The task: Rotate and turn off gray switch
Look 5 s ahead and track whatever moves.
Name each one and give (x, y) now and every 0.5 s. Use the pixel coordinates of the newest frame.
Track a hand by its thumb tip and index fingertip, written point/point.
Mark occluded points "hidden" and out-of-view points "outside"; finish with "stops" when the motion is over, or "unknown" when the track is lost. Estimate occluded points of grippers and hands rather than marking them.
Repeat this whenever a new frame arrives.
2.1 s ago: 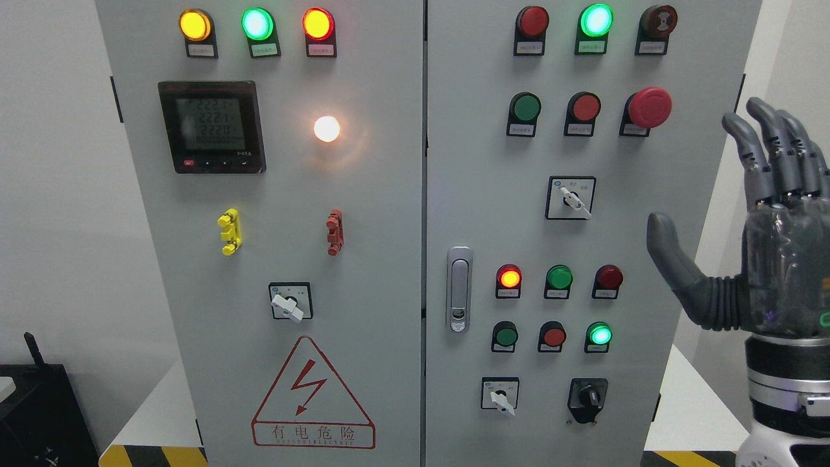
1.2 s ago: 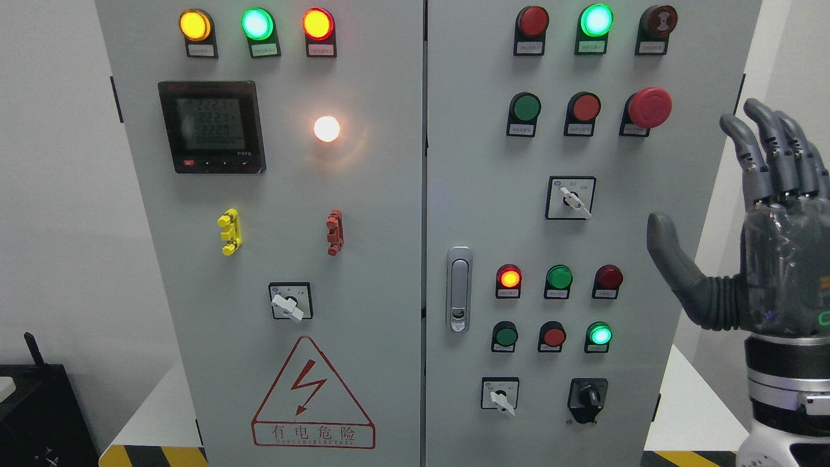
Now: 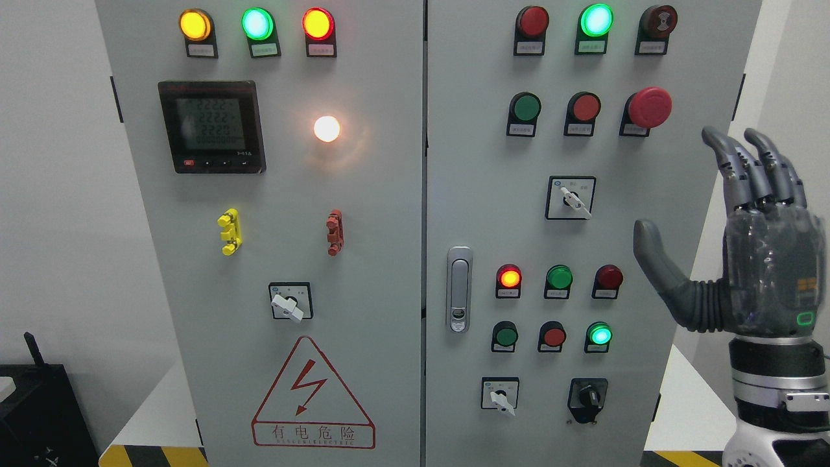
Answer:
gray five-fingered robot hand: (643, 226)/(707, 132) (624, 236)/(676, 158) (608, 243)/(656, 181) (589, 246)/(633, 202) (581, 239)/(624, 201) (578, 233)/(622, 203) (576, 232)/(621, 202) (567, 226)/(613, 204) (559, 223)/(605, 206) stops

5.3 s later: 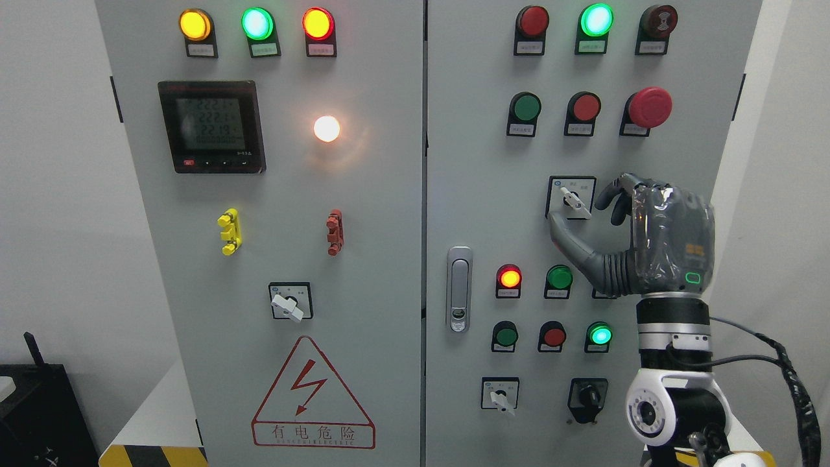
gray five-fingered robot hand: (554, 217)/(599, 206) (556, 211)/(598, 206) (558, 209)/(598, 206) (558, 206)/(598, 206) (559, 202)/(598, 206) (559, 201)/(596, 207) (559, 200)/(595, 208) stops

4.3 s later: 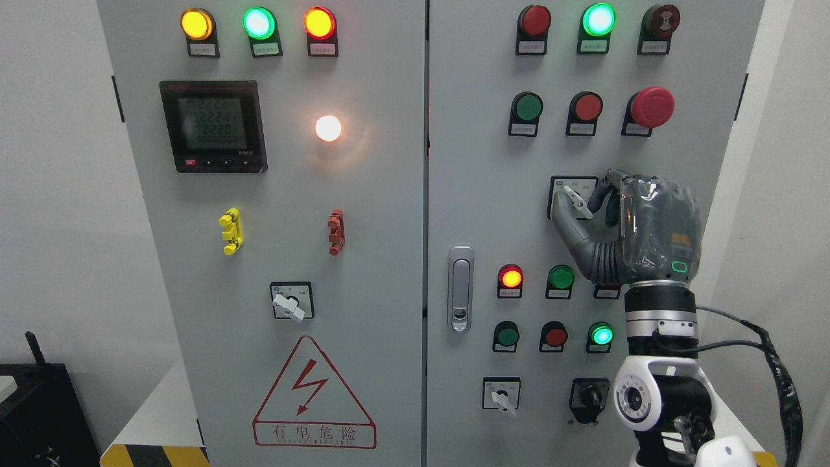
gray five-fingered robot hand: (560, 196)/(591, 209) (562, 195)/(591, 210) (563, 194)/(591, 212) (563, 192)/(589, 213) (564, 190)/(584, 214) (563, 189)/(583, 215) (562, 191)/(584, 215) (561, 196)/(587, 215) (565, 199)/(592, 217) (568, 204)/(595, 222) (566, 243)/(595, 220)

